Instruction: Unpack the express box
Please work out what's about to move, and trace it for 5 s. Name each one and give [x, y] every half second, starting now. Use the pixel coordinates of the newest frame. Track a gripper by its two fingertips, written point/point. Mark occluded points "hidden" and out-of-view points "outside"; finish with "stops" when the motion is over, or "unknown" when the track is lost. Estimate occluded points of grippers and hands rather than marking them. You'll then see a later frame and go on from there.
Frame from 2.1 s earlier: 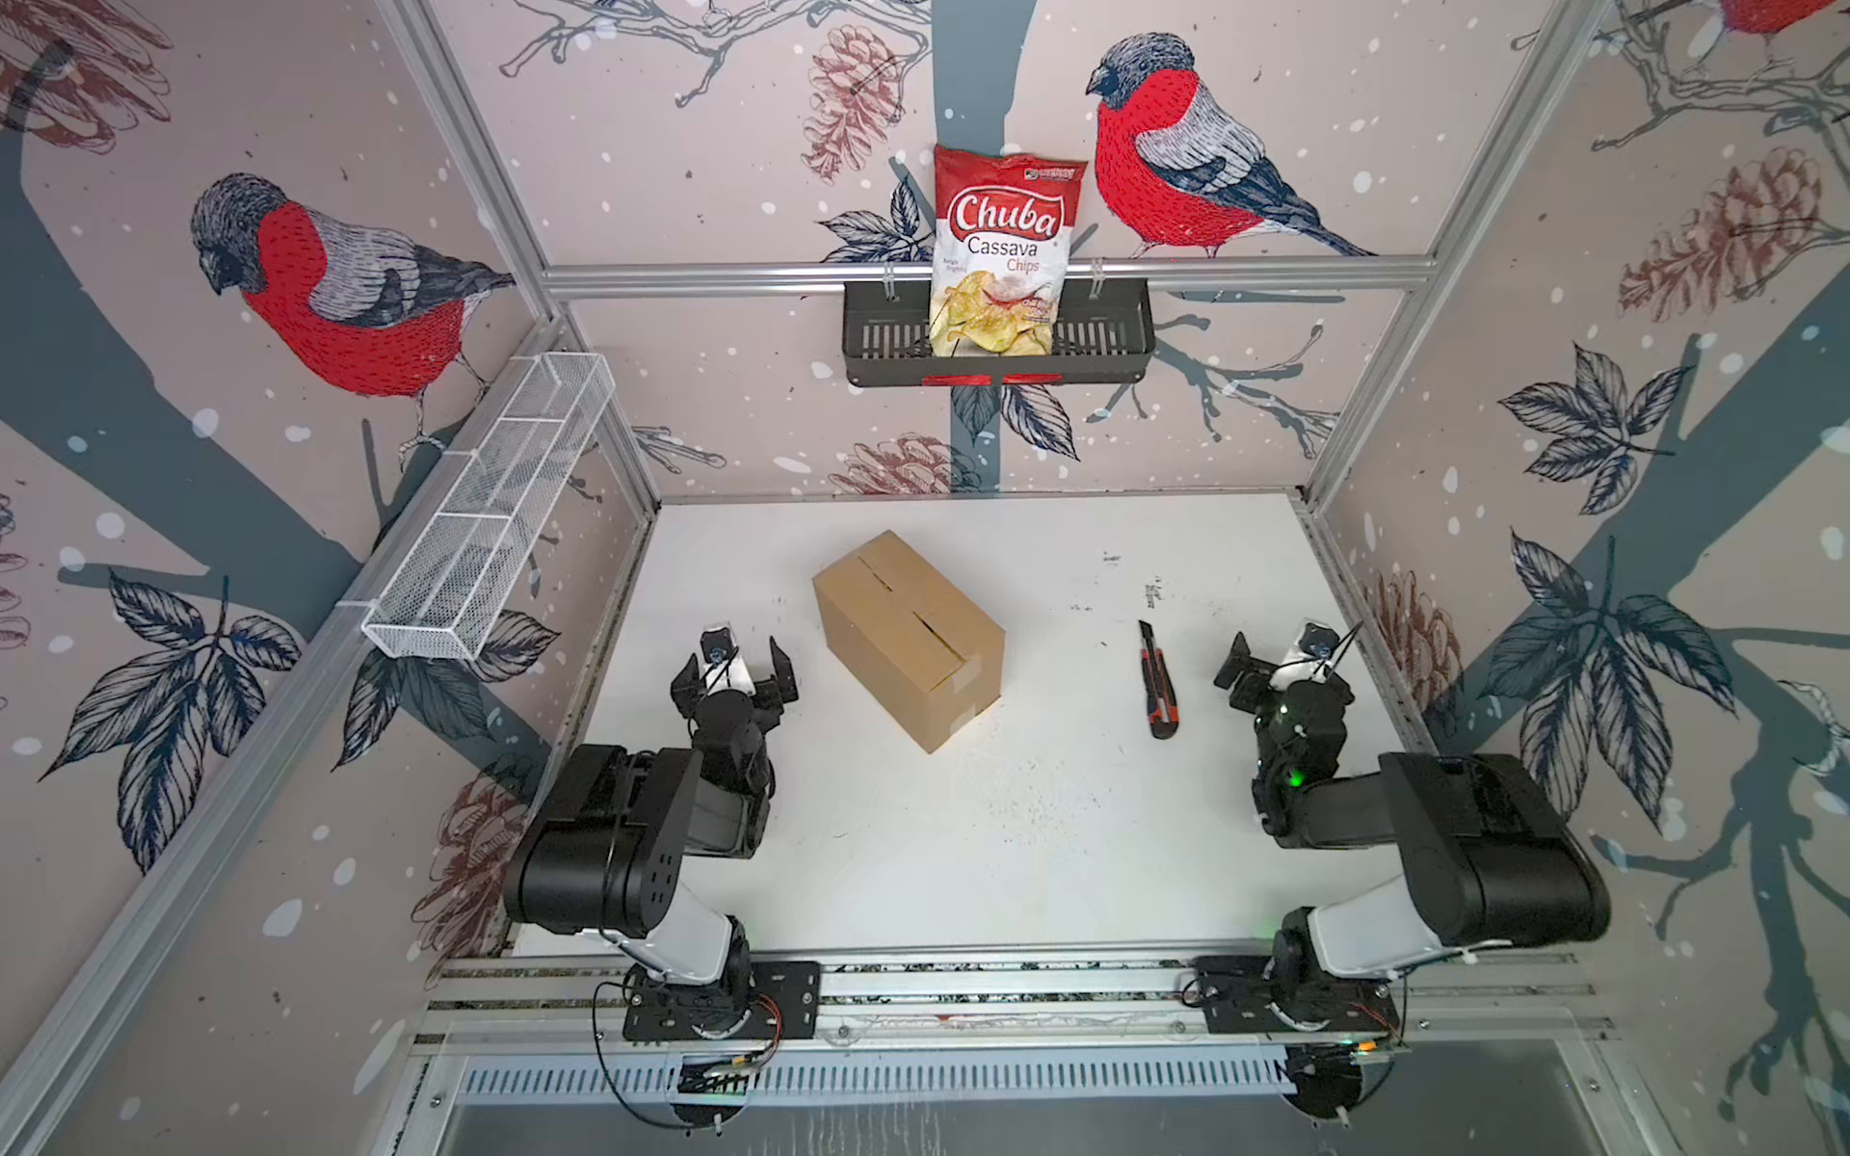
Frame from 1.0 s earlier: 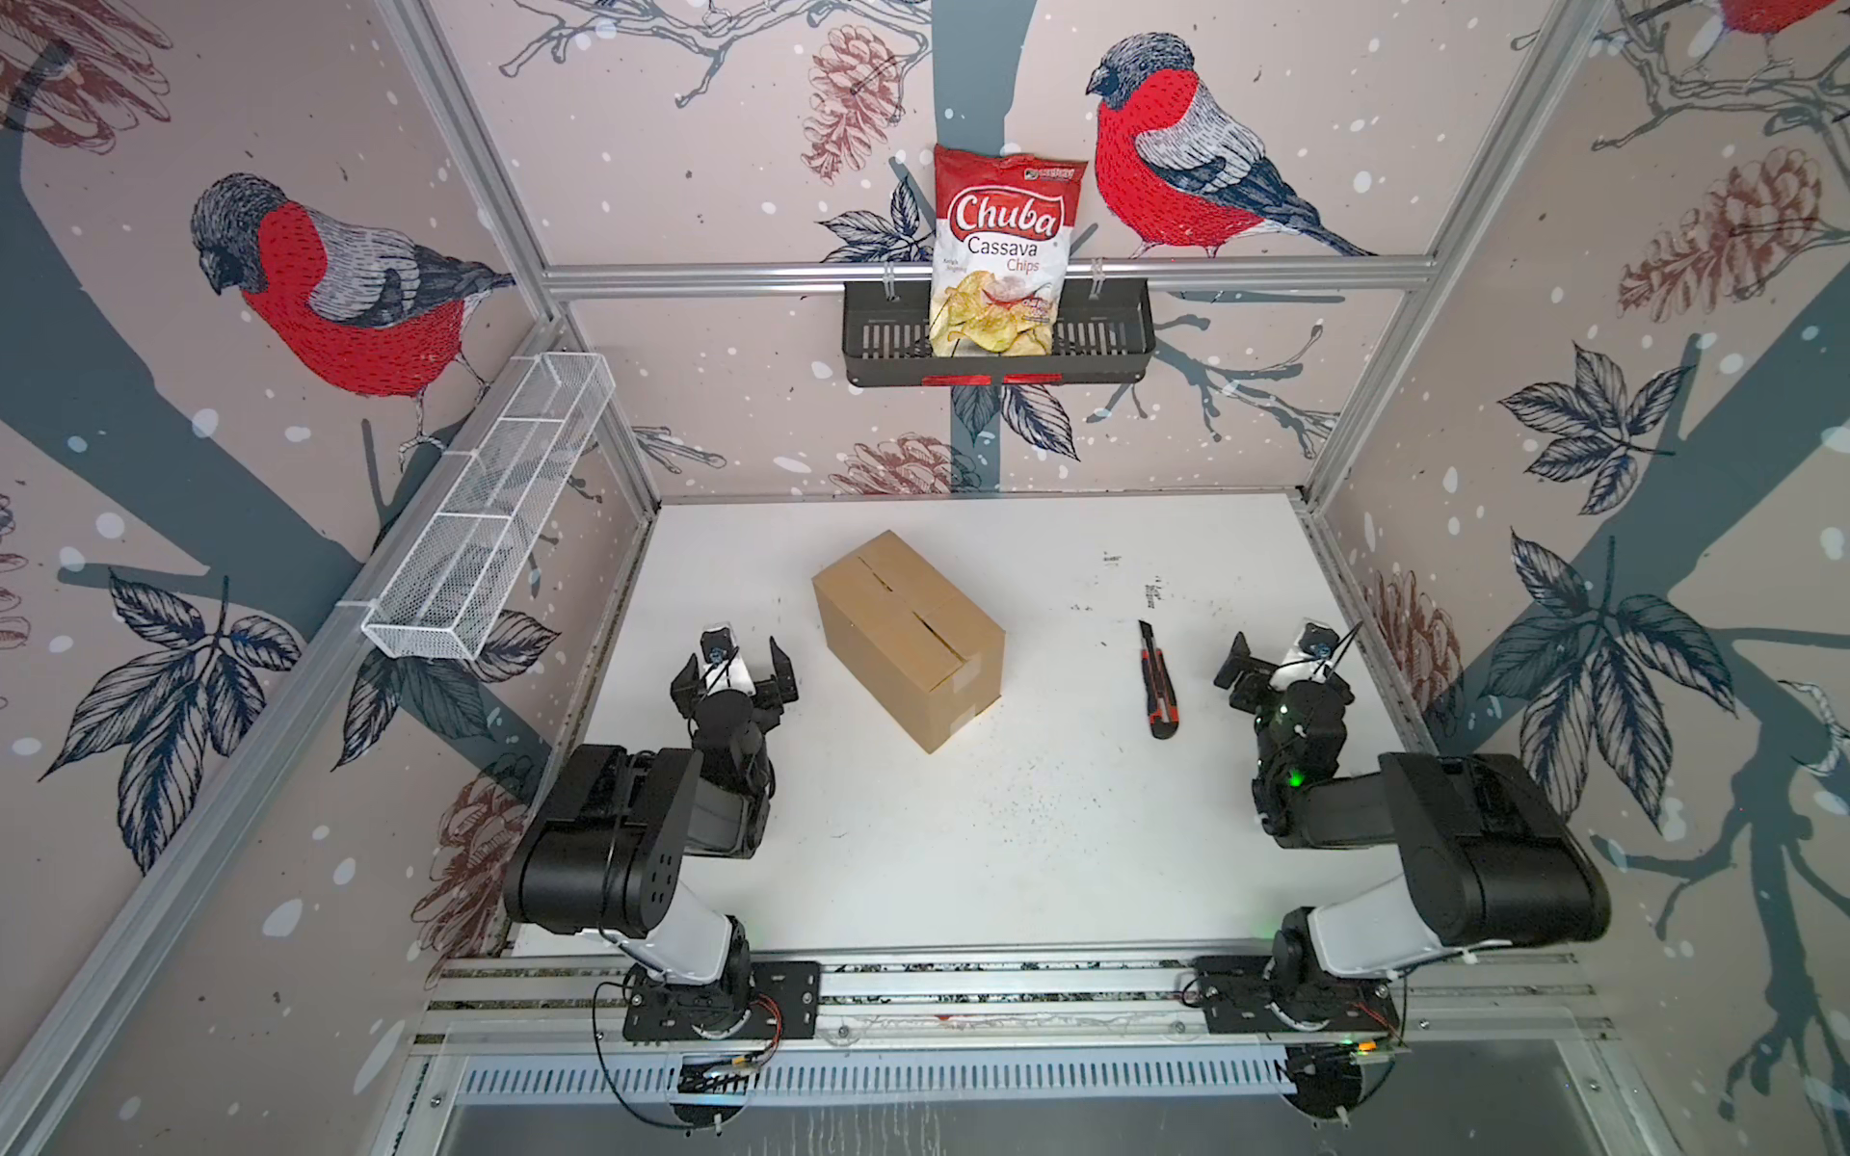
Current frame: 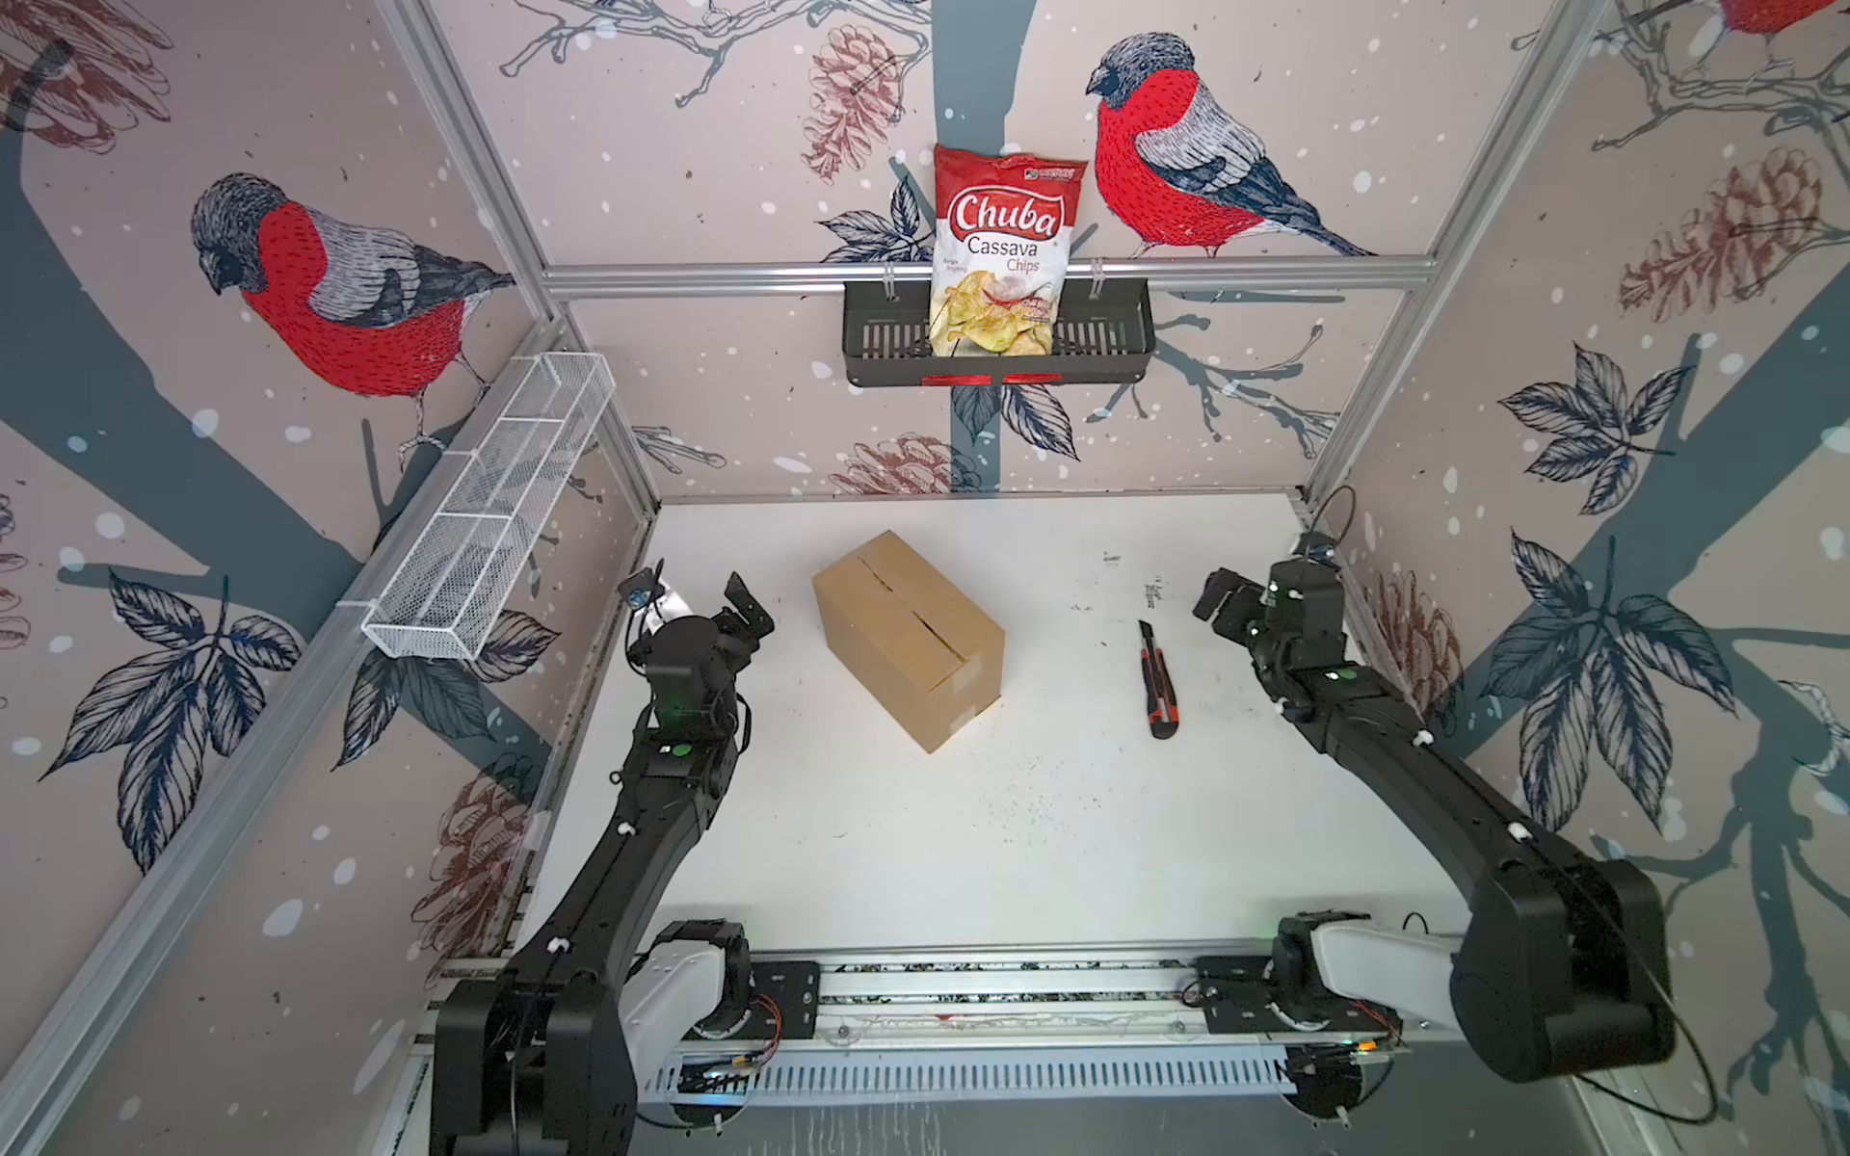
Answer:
brown cardboard box: [911, 639] [911, 639] [911, 639] [919, 642] [942, 689] [957, 714] stops
red and black utility knife: [1156, 682] [1156, 682] [1156, 682] [1156, 682] [1156, 682] [1156, 682] [1156, 682] [1156, 682] [1155, 681] [1151, 677] [1137, 638]
robot's left gripper: [665, 615]/[732, 577] [745, 580]/[746, 579] [795, 619]/[795, 619] [850, 637]/[850, 637] [875, 688]/[876, 688] [871, 686]/[871, 686] [823, 607]/[869, 587] [878, 585]/[937, 570] [900, 581]/[957, 570] [943, 582]/[996, 574] [1023, 576]/[1069, 569]
robot's right gripper: [1216, 577]/[1284, 609] [1108, 556]/[1113, 558] [995, 560]/[995, 560] [971, 628]/[971, 628] [991, 687]/[994, 687] [1050, 661]/[1073, 666] [1123, 665]/[1173, 676] [1141, 690]/[1187, 699] [1141, 705]/[1172, 710] [1146, 703]/[1168, 707] [1132, 666]/[1154, 669]

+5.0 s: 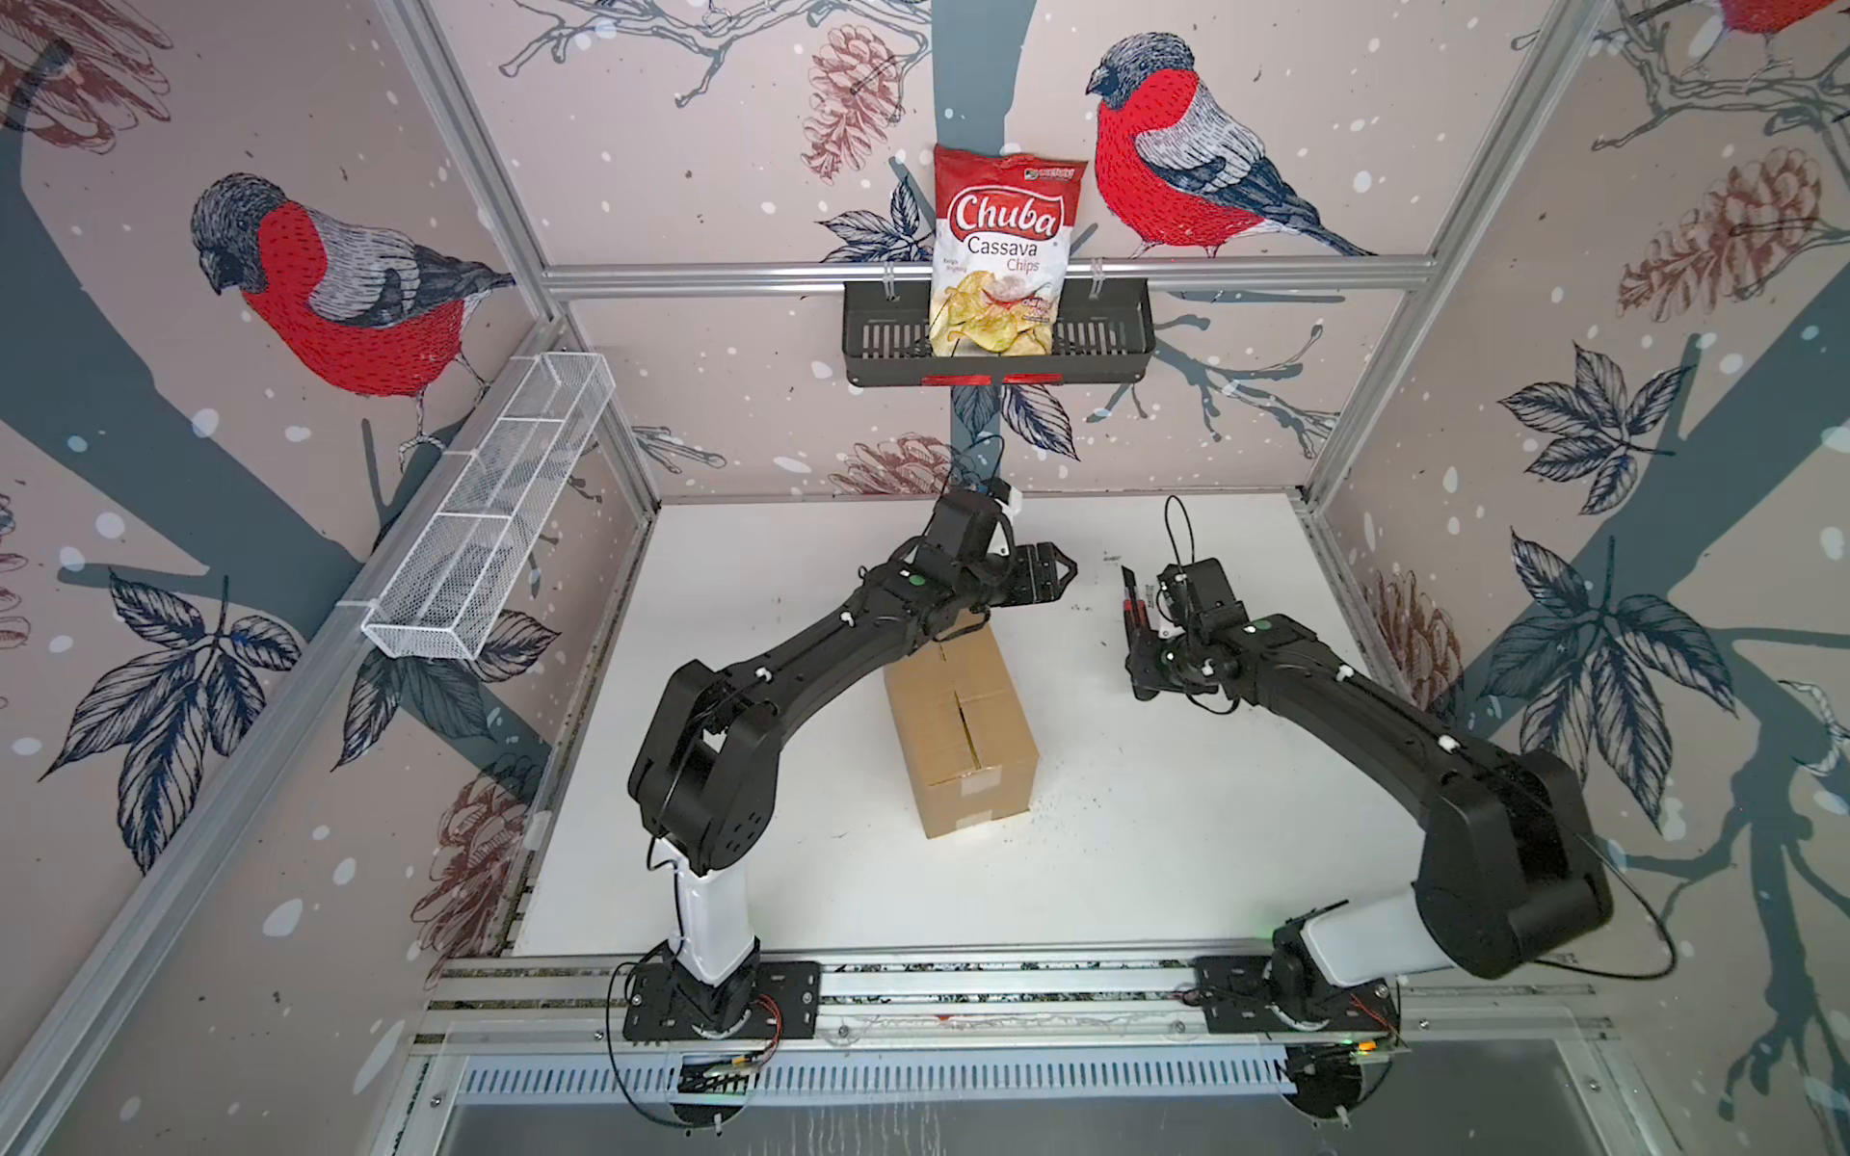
robot's left gripper: [1028, 575]/[1074, 569] [1083, 592]/[1122, 588] [1107, 600]/[1133, 596] [1127, 596]/[1134, 594] [1130, 596]/[1137, 594] [1135, 598]/[1141, 596] [1135, 598]/[1141, 595] [1142, 601]/[1148, 598] [1140, 604]/[1154, 599] [1069, 589]/[1100, 584] [911, 624]/[934, 620]
robot's right gripper: [1130, 664]/[1153, 668] [1117, 653]/[1139, 655] [1111, 650]/[1133, 651] [1104, 647]/[1125, 649] [1105, 646]/[1133, 648] [1108, 632]/[1145, 635] [1105, 631]/[1138, 633] [1110, 637]/[1132, 637] [1118, 642]/[1140, 643] [1136, 672]/[1161, 675] [1130, 753]/[1158, 756]

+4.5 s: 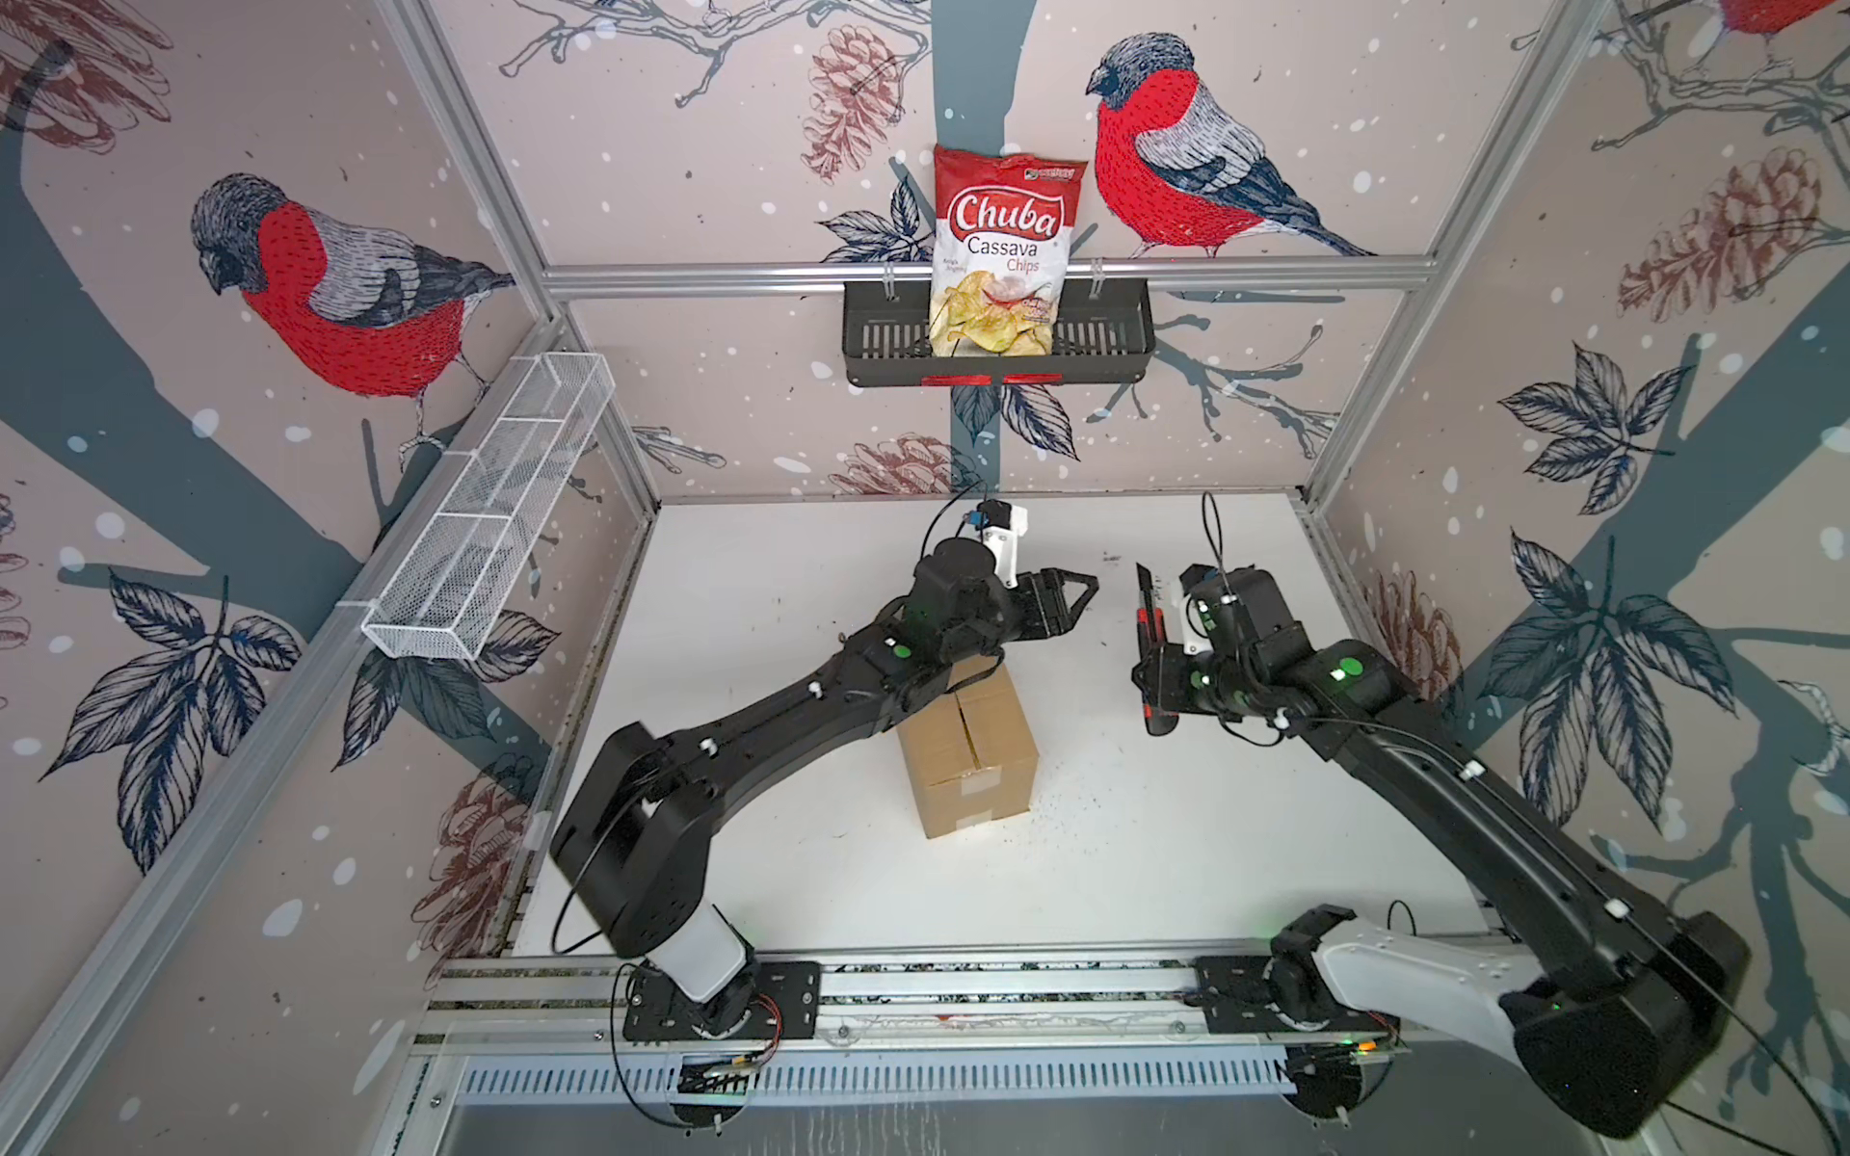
red and black utility knife: [1153, 653] [1122, 662] [1091, 670] [1052, 648] [1037, 623] [1095, 634] [1145, 753] [1142, 811] [1137, 827] stops
robot's left gripper: [1068, 589]/[1100, 584] [911, 624]/[934, 620] [860, 718]/[872, 715] [894, 751]/[904, 748] [919, 741]/[926, 739] [925, 741]/[932, 738] [934, 742]/[948, 738] [902, 710]/[936, 700] [894, 699]/[931, 689] [908, 702]/[943, 693] [920, 713]/[955, 705]
robot's right gripper: [1136, 672]/[1161, 675] [1130, 753]/[1158, 756] [1091, 715]/[1117, 714] [1042, 668]/[1065, 662] [1013, 642]/[1035, 636] [1088, 644]/[1112, 639] [1139, 772]/[1167, 769] [1129, 825]/[1158, 820] [1121, 833]/[1150, 828] [1126, 851]/[1155, 846] [1113, 852]/[1142, 847]

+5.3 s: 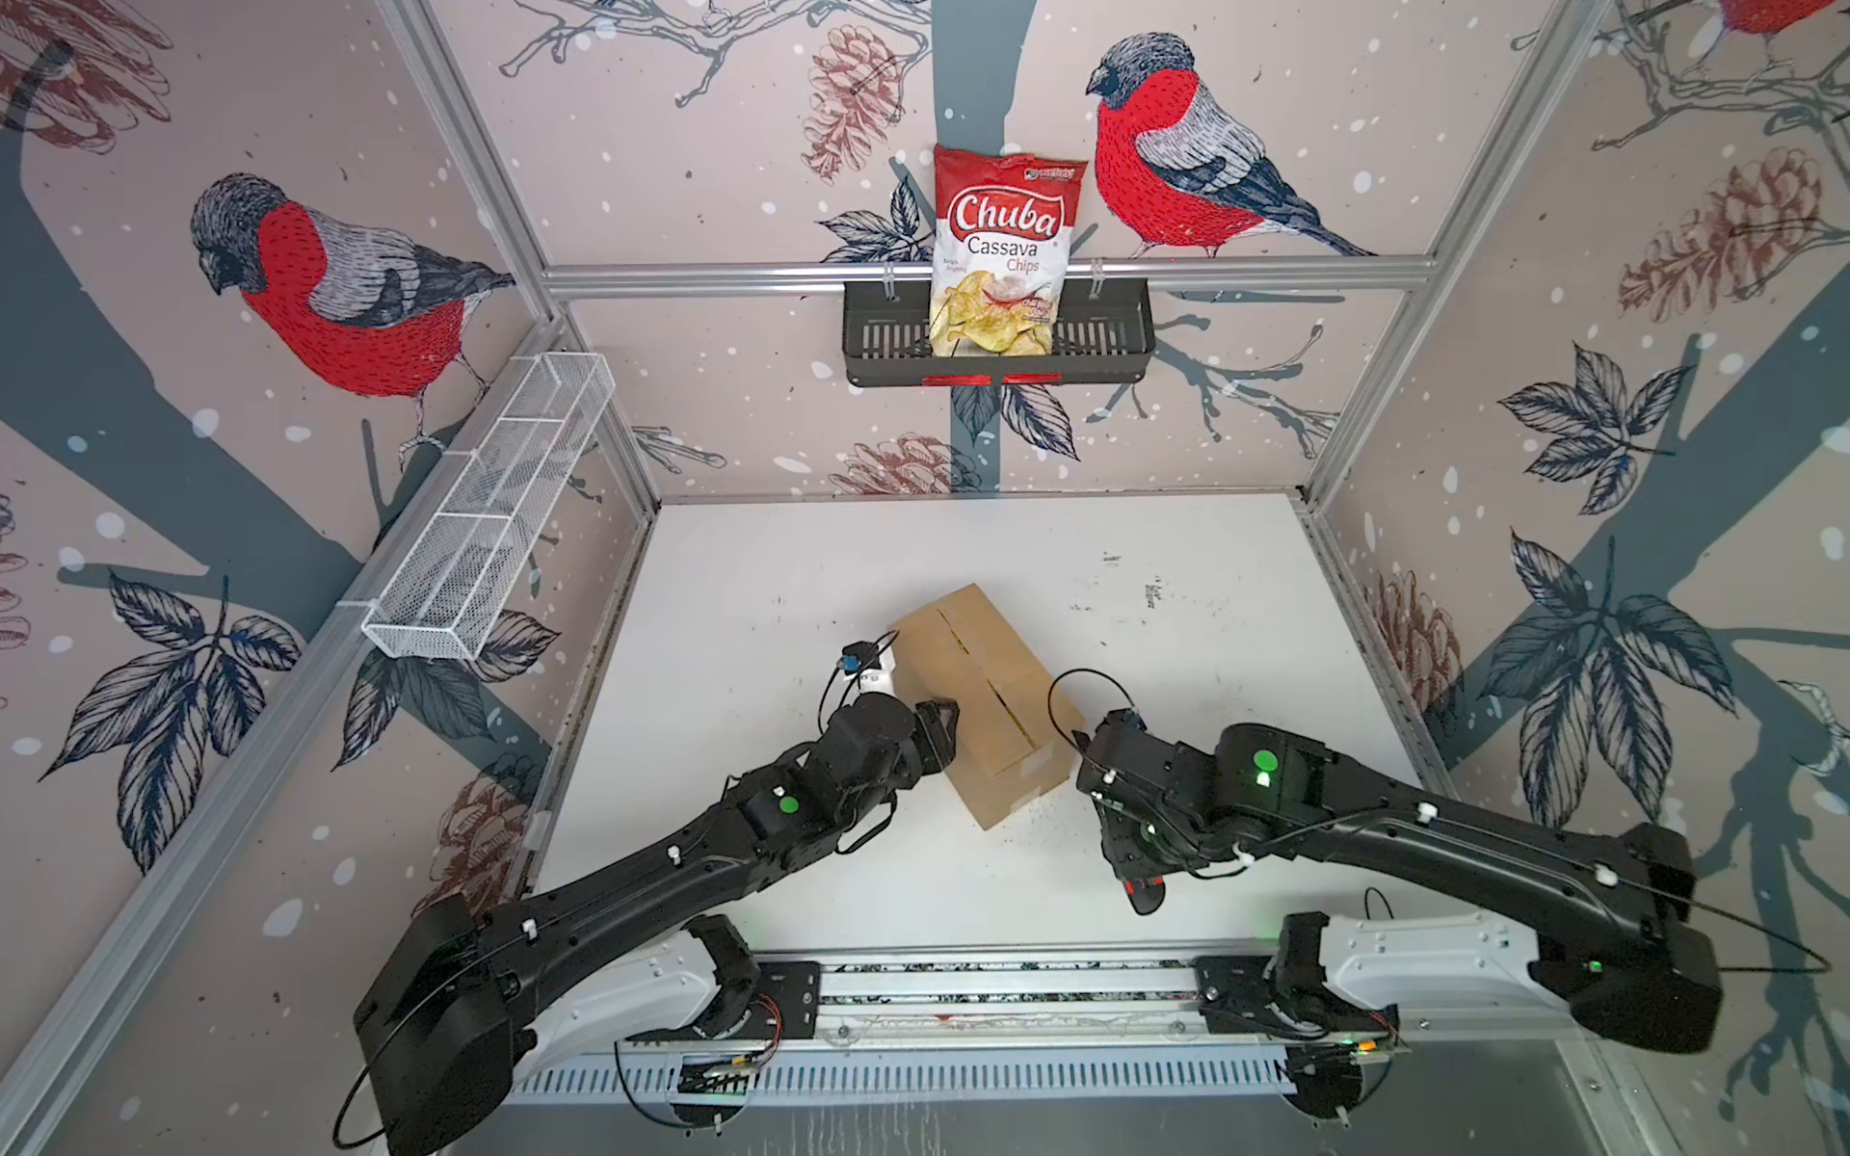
red and black utility knife: [1127, 841] [1122, 841] [1120, 839] [1117, 838] [1111, 838] [1105, 836] [1099, 835] [1087, 829] stops
robot's left gripper: [920, 715]/[955, 707] [924, 715]/[958, 706] [933, 717]/[966, 709] [937, 717]/[970, 709] [943, 716]/[975, 709] [944, 717]/[977, 710] [948, 715]/[981, 708] [962, 718]/[992, 712] [961, 719]/[990, 712] [965, 717]/[990, 710] [948, 725]/[961, 721]
robot's right gripper: [1108, 850]/[1137, 845] [1104, 849]/[1132, 844] [1100, 849]/[1129, 843] [1100, 848]/[1128, 842] [1093, 848]/[1122, 842] [1085, 846]/[1113, 840] [1082, 845]/[1110, 838] [1068, 840]/[1096, 833] stops

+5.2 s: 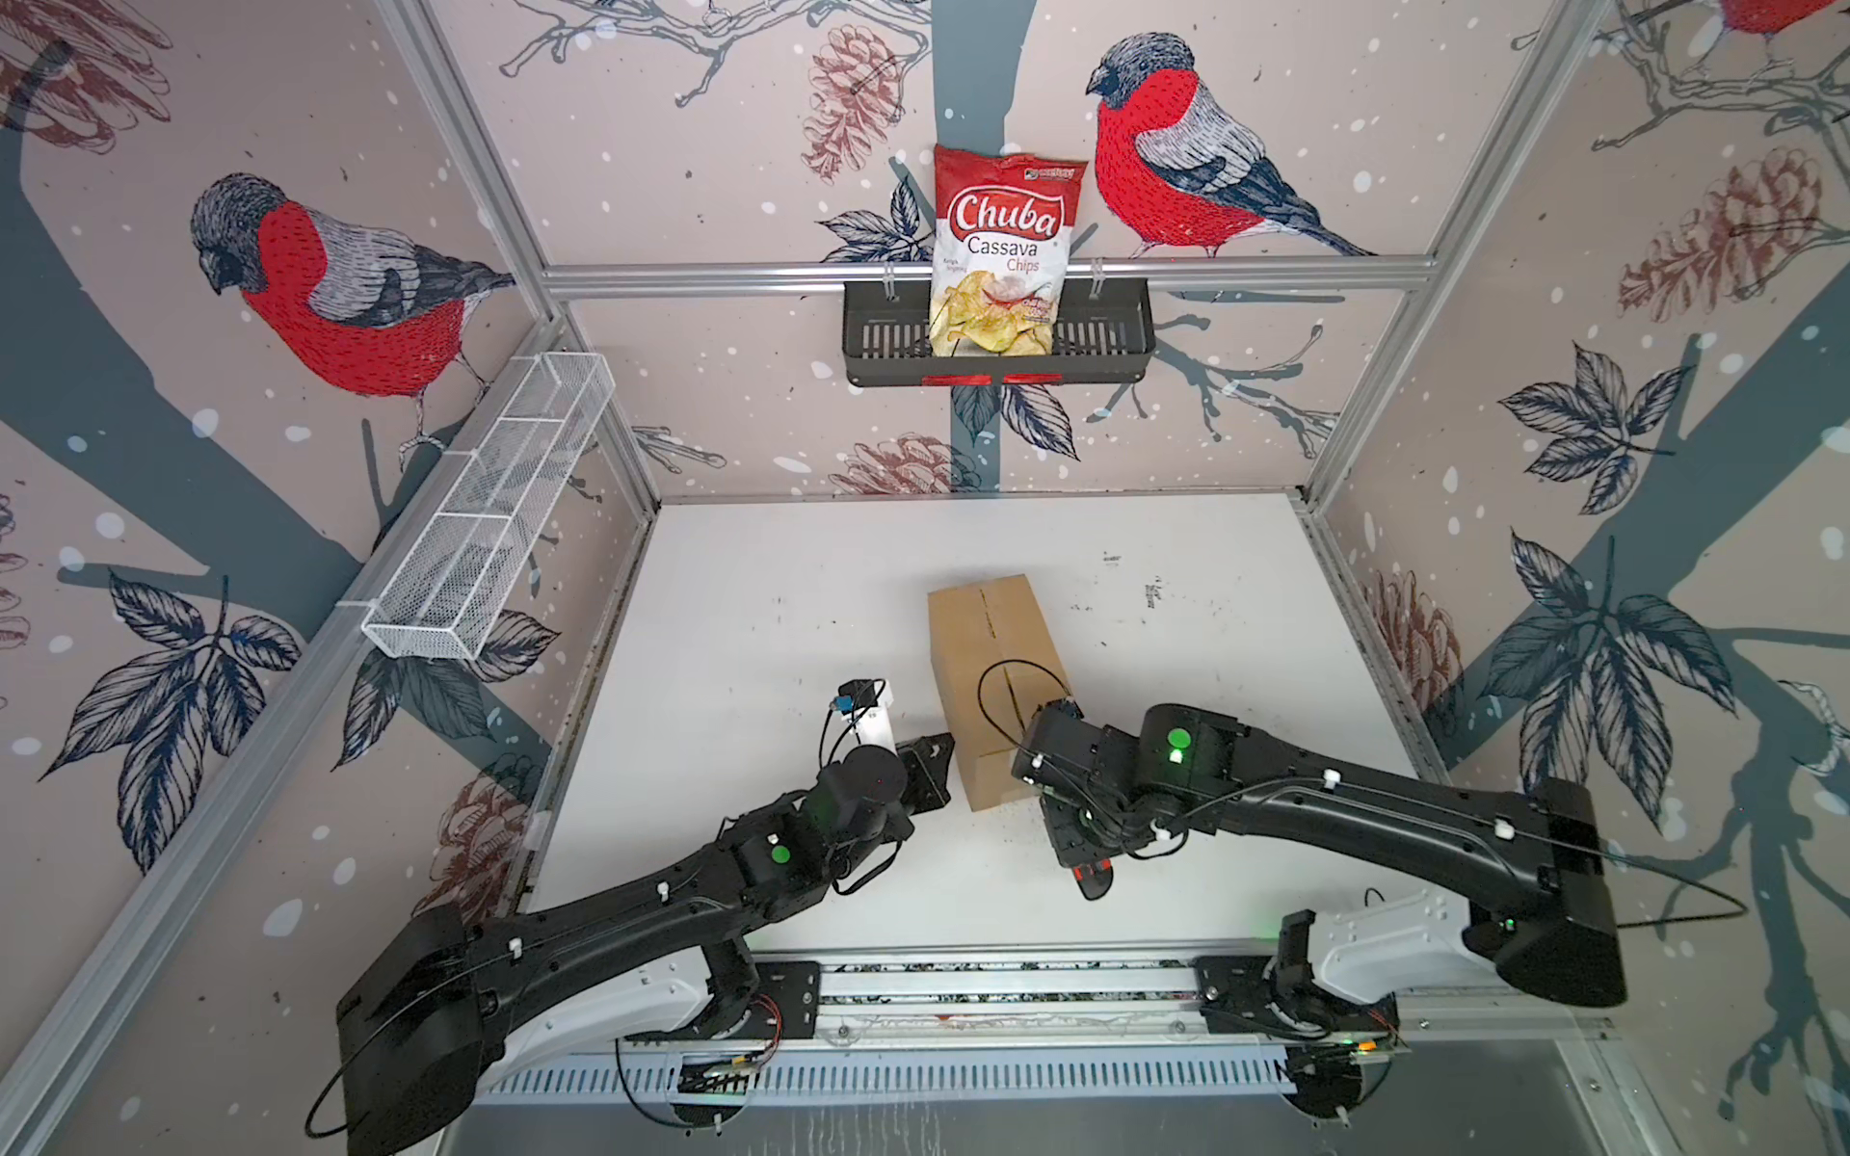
robot's left gripper: [949, 739]/[951, 738] [982, 749]/[982, 749] [995, 750]/[995, 750] [999, 749]/[999, 749] [1000, 747]/[1000, 747] [1005, 744]/[1005, 744] [1005, 748]/[1006, 748] [1019, 759]/[1020, 759] [1024, 759]/[1025, 758] [1003, 733]/[1006, 732] [990, 733]/[996, 732]

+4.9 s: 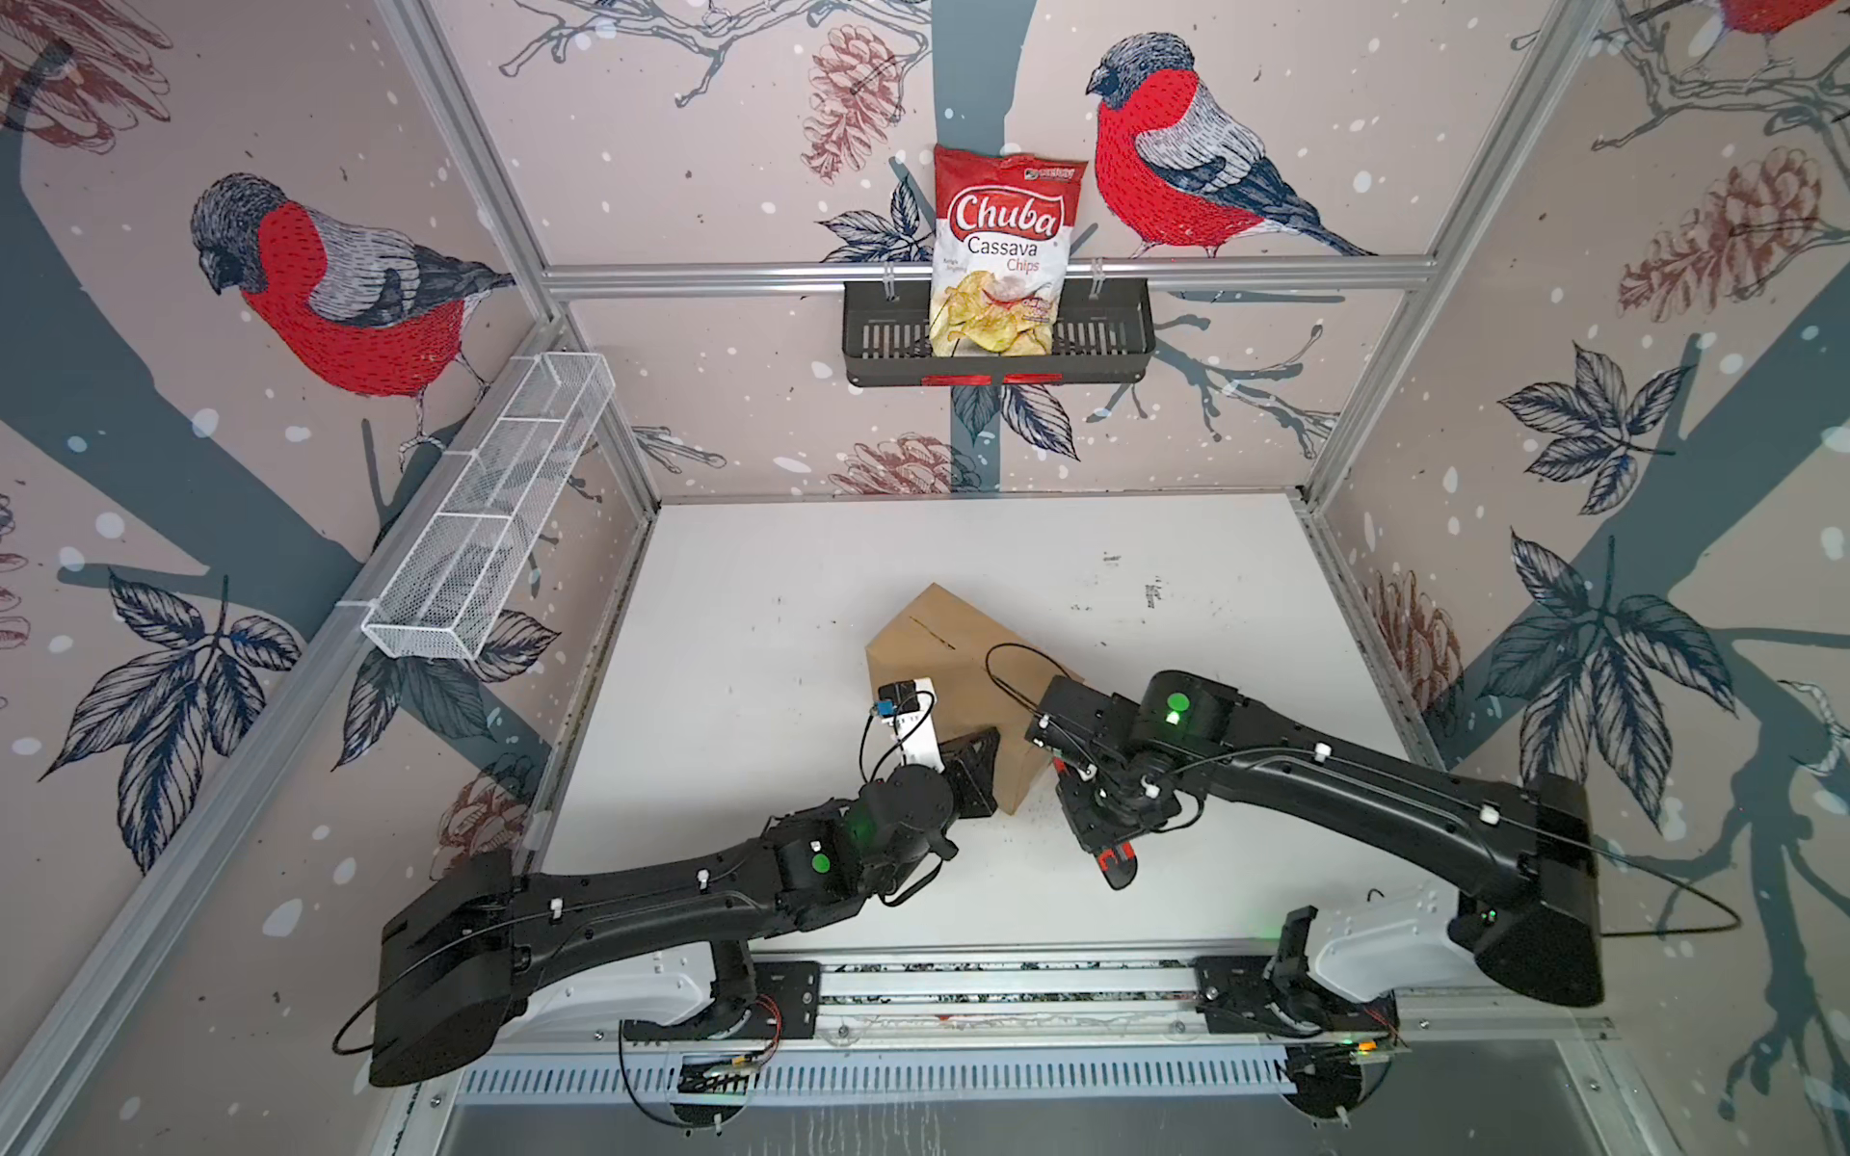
red and black utility knife: [1093, 821] [1133, 815] [1171, 780] [1163, 704] [1154, 691] stops
robot's left gripper: [992, 733]/[997, 732] [987, 726]/[995, 725] [970, 709]/[980, 707] [895, 677]/[906, 672] [887, 674]/[898, 669] [894, 692]/[900, 689] [893, 703]/[896, 701] [893, 651]/[896, 650] [908, 567]/[911, 565] [877, 616]/[880, 615] [897, 719]/[898, 719]
robot's right gripper: [1081, 832]/[1108, 822] [1121, 825]/[1149, 818] [1158, 796]/[1187, 797] [1151, 720]/[1175, 722] [1137, 704]/[1171, 707] [1138, 649]/[1172, 653] [1079, 629]/[1089, 629] [1054, 689]/[1063, 688] [1033, 721]/[1044, 720] [1087, 608]/[1096, 609] [1048, 589]/[1057, 589]

